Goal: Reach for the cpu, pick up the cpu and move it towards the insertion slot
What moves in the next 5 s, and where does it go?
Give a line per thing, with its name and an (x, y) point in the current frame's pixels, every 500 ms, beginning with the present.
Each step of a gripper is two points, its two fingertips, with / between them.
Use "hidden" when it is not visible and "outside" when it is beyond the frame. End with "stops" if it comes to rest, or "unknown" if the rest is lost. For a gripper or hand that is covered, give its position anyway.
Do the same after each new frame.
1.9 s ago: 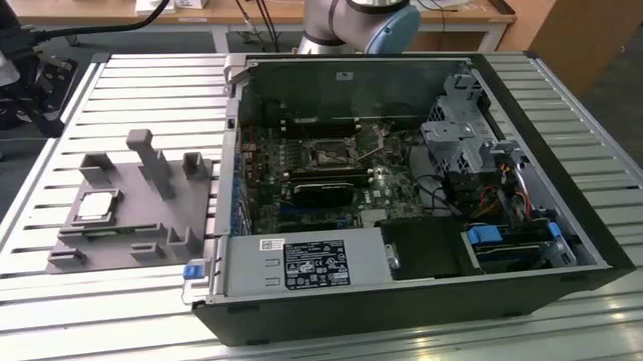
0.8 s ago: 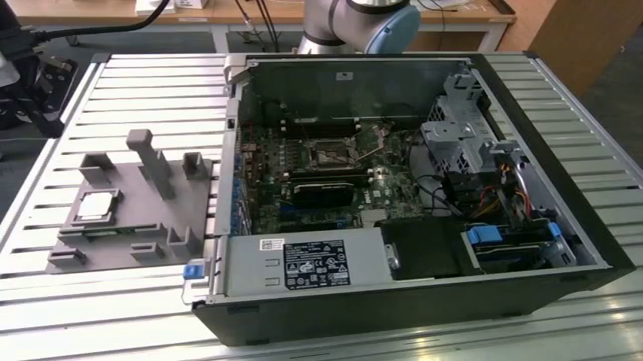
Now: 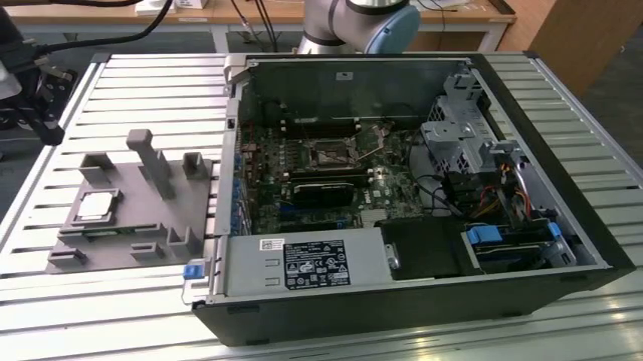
black two-finger gripper: (52, 143)/(58, 142) (47, 150)/(63, 149) (41, 156)/(68, 155) (34, 161)/(78, 158) (31, 165)/(84, 162) (30, 169)/(89, 166) (32, 173)/(91, 170) (34, 178)/(92, 173) (37, 181)/(95, 177) (41, 185)/(99, 181) (45, 189)/(101, 185)

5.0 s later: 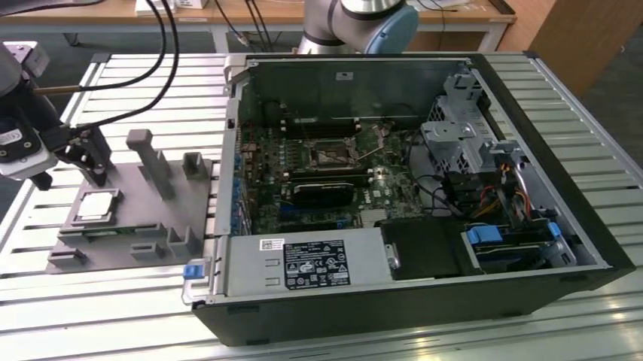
black two-finger gripper: (45, 189)/(101, 185) (49, 192)/(105, 188) (52, 196)/(107, 192) (55, 199)/(110, 195) (59, 203)/(113, 199) (62, 206)/(115, 201) (66, 209)/(118, 204) (69, 209)/(119, 204) (72, 209)/(119, 204) (76, 210)/(116, 206) (77, 211)/(114, 207)

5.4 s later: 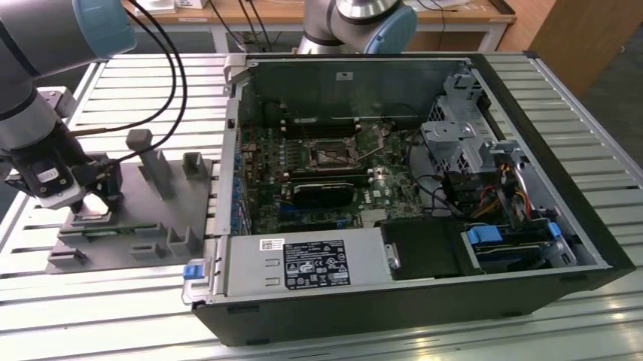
silver square CPU: (94, 205) (93, 203) (92, 202) (90, 200) (87, 198) (85, 196) (82, 191) (79, 187) (76, 185) (74, 183) (72, 181)
black two-finger gripper: (77, 211)/(113, 208) (77, 210)/(111, 206) (76, 209)/(110, 205) (73, 207)/(108, 203) (71, 205)/(107, 201) (69, 203)/(106, 200) (65, 198)/(102, 195) (62, 195)/(100, 192) (59, 193)/(98, 190) (57, 191)/(96, 188) (55, 189)/(94, 186)

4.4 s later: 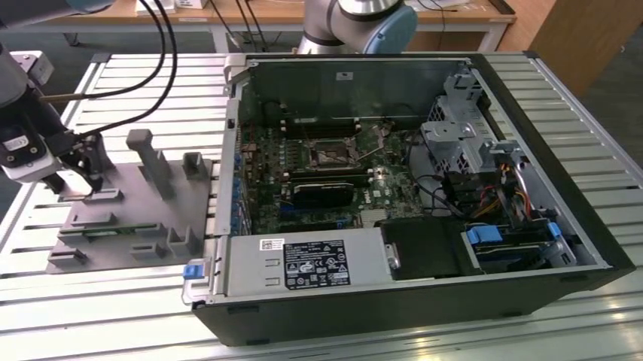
silver square CPU: (74, 183) (73, 182) (71, 180) (69, 178) (67, 176) (66, 174) (65, 173) (64, 171) stops
black two-finger gripper: (57, 192)/(96, 189) (55, 189)/(95, 187) (54, 187)/(93, 185) (52, 185)/(92, 183) (50, 183)/(90, 181) (49, 182)/(89, 180) (47, 180)/(88, 178) (45, 179)/(87, 177) stops

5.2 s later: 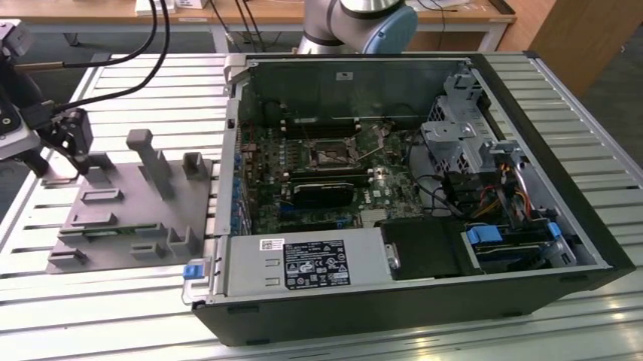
silver square CPU: (60, 167) (59, 166) (58, 164) (56, 162) (55, 161) (53, 158) (51, 156) (48, 154) (46, 152) (44, 150) (41, 148)
black two-finger gripper: (41, 175)/(83, 173) (40, 174)/(83, 172) (38, 172)/(82, 170) (37, 170)/(80, 168) (35, 169)/(78, 167) (32, 166)/(76, 164) (30, 164)/(74, 162) (27, 162)/(72, 160) (25, 160)/(70, 158) (23, 158)/(68, 156) (20, 155)/(66, 153)

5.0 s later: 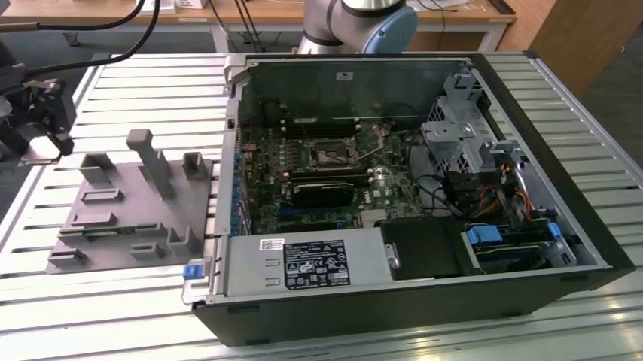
silver square CPU: (41, 148) (38, 145) (35, 142) (31, 139) (28, 135) (26, 133) (24, 130) (21, 128) (17, 123) (12, 117) (5, 108)
black two-finger gripper: (20, 155)/(66, 153) (16, 152)/(64, 150) (12, 149)/(61, 146) (9, 146)/(58, 143) (5, 142)/(55, 139) (3, 140)/(53, 137) (1, 137)/(51, 135) (0, 135)/(49, 133) (0, 130)/(45, 128) (0, 124)/(40, 121) (0, 114)/(32, 111)

